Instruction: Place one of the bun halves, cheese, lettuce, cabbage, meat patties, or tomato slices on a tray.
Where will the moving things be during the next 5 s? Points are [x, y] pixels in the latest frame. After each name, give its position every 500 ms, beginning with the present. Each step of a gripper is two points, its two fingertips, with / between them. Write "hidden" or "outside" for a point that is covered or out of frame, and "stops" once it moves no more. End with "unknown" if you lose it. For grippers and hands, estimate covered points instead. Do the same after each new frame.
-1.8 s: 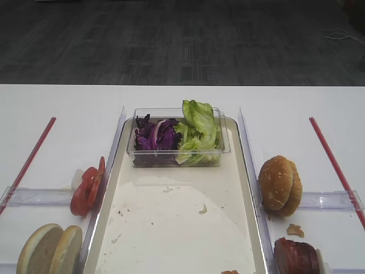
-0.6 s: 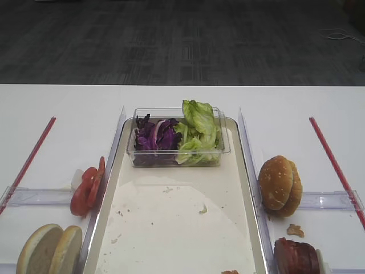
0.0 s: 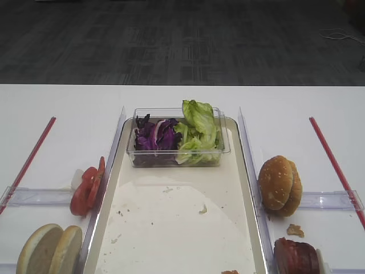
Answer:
robot's left gripper: outside outside outside outside outside outside outside [6, 252]/[31, 255] [45, 247]/[70, 250] [53, 249]/[77, 251] [56, 250]/[79, 253]

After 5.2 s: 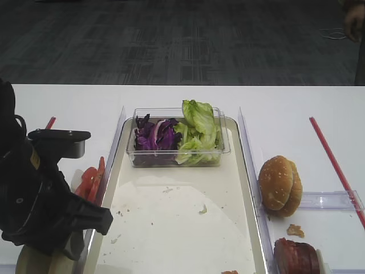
pale plain bun half: [66, 256] [62, 257] [62, 255] [69, 240] [95, 219] [128, 207] [157, 201] [166, 209] [175, 218] [178, 223] [178, 226]
robot's left gripper: [58, 250]/[77, 253] [61, 249]/[69, 251] [61, 248]/[68, 250] [61, 231]/[68, 232] [94, 203]/[100, 203] [126, 203]/[132, 203] [147, 192]/[151, 189] [165, 206]/[168, 203] [169, 212]/[172, 210] [170, 212]/[173, 209] [167, 221]/[175, 213]

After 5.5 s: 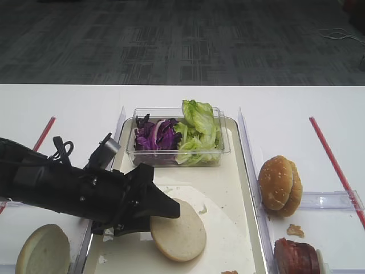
pale plain bun half: [178, 230] [182, 236] [184, 239] stops
robot's left gripper: [168, 225]/[179, 214] [155, 224]/[168, 216] [142, 203]/[156, 198] [115, 166]/[131, 165] [88, 156]/[106, 157] [54, 150]/[73, 152] [4, 143]/[23, 144] outside/[11, 161] outside outside outside

